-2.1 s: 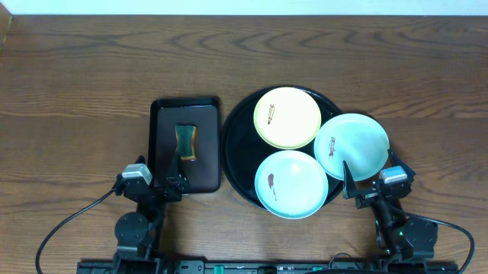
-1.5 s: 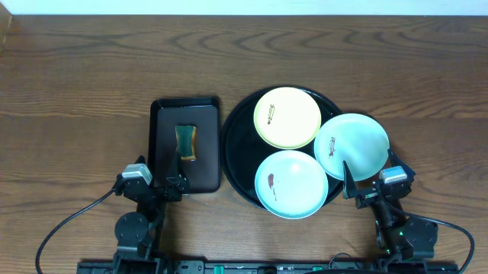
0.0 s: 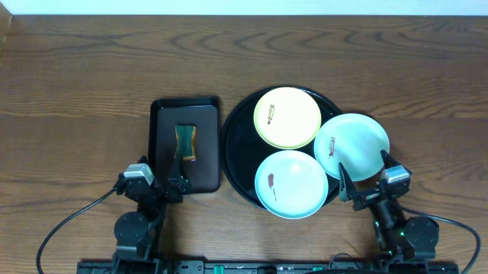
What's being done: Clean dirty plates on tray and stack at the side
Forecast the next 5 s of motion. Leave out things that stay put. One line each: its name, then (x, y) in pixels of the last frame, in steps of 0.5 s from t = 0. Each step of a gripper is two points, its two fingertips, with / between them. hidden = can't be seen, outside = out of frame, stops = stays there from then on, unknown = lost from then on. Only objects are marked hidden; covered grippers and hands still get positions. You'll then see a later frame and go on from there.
robot's left gripper: (146, 159)/(179, 155) (124, 161)/(166, 153) (140, 137)/(180, 129) (149, 130)/(184, 123) (151, 134)/(186, 127) (151, 134)/(186, 127) (152, 133)/(185, 126) (160, 132)/(184, 127) (167, 139)/(191, 134) (174, 147)/(195, 142) (177, 145)/(194, 141)
robot's right gripper: (340, 164)/(379, 152) (360, 145)/(406, 136) (340, 106)/(368, 108) (319, 111)/(331, 111) (320, 113)/(326, 113) (317, 113)/(323, 113) (319, 120)/(320, 120) stops

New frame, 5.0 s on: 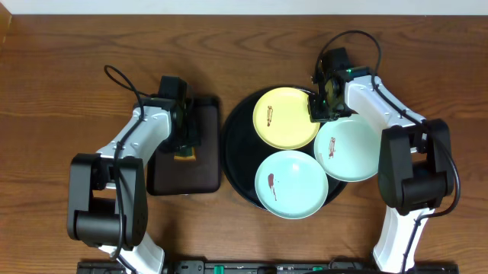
green and yellow sponge: (185, 142) (186, 144) (181, 131) (177, 119) (182, 128) (190, 143) (187, 140) (172, 119) (159, 100) (154, 92) (160, 98)
robot's left gripper: (177, 145)/(194, 141) (185, 145)/(186, 145) (181, 131)/(183, 131) (169, 116)/(170, 115) (185, 136)/(187, 136) (186, 142)/(195, 141) (189, 144)/(190, 144) (173, 123)/(175, 123) (153, 107)/(155, 107) (152, 100)/(154, 100) (158, 103)/(160, 102)

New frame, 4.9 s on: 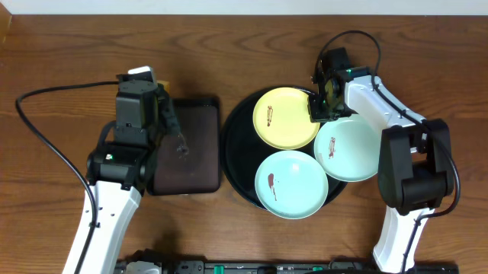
green and yellow sponge: (159, 97) (168, 106) (174, 108) (188, 102) (264, 101) (267, 111) (269, 113) (279, 120) (277, 80) (234, 97) (191, 124)
robot's left gripper: (157, 103)/(159, 102) (167, 113)/(169, 113) (171, 109)/(173, 109) (191, 95)/(193, 95) (260, 96)/(261, 96) (265, 107)/(266, 107) (268, 110)/(270, 111) (279, 118)/(280, 118) (282, 76)/(283, 76) (214, 99)/(216, 99) (189, 122)/(191, 122)

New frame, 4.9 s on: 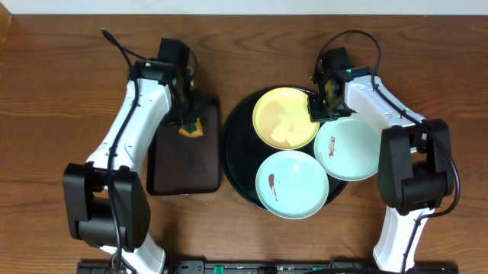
green and yellow sponge: (191, 123) (189, 128) (188, 132) stops
yellow plate: (287, 118) (286, 118) (286, 115) (287, 100) (285, 92) (281, 89) (312, 83) (366, 75) (447, 114) (420, 133) (421, 133)
robot's left gripper: (190, 118)/(192, 118) (187, 129)/(189, 129) stops
robot's right gripper: (318, 116)/(318, 116) (317, 115)/(318, 115) (317, 108)/(317, 108) (329, 80)/(329, 80) (303, 82)/(303, 82) (301, 87)/(301, 87) (302, 86)/(302, 86) (408, 81)/(408, 81) (481, 135)/(481, 135) (449, 143)/(458, 153) (386, 127)/(401, 133)

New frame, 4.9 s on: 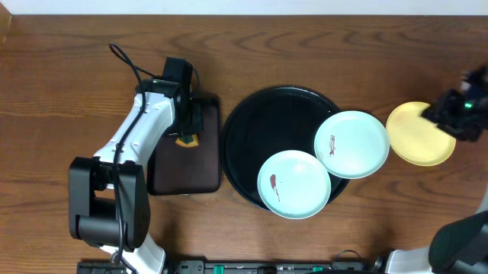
light blue plate: (294, 184) (294, 184) (294, 184) (286, 172) (276, 153) (270, 134) (264, 139) (264, 139) (265, 139) stops
robot's right gripper: (415, 117)/(430, 126) (323, 175)/(337, 175) (323, 181)/(333, 181) (321, 177)/(321, 177) (308, 142)/(308, 142) (302, 135)/(302, 135) (293, 126)/(305, 125) (293, 129)/(302, 127) (294, 129)/(298, 128) (294, 131)/(296, 131) (298, 128)/(298, 128)

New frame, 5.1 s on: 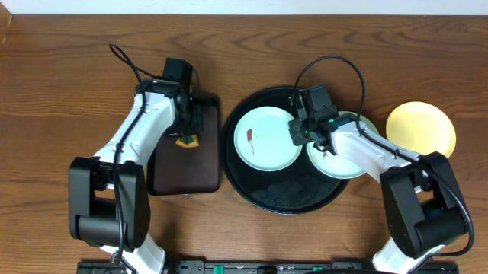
green and yellow sponge: (188, 133) (209, 129) (231, 125) (248, 123) (252, 129) (254, 134) (260, 138) (267, 143) (267, 126) (221, 128) (194, 135)
robot's left gripper: (186, 130)/(188, 129) (182, 123)/(184, 123) (196, 108)/(197, 109) (253, 119)/(254, 119) (253, 128)/(254, 128) (253, 130)/(254, 131) (260, 141)/(262, 141) (269, 146)/(271, 146) (277, 129)/(278, 129) (213, 116)/(215, 115) (192, 134)/(193, 134)

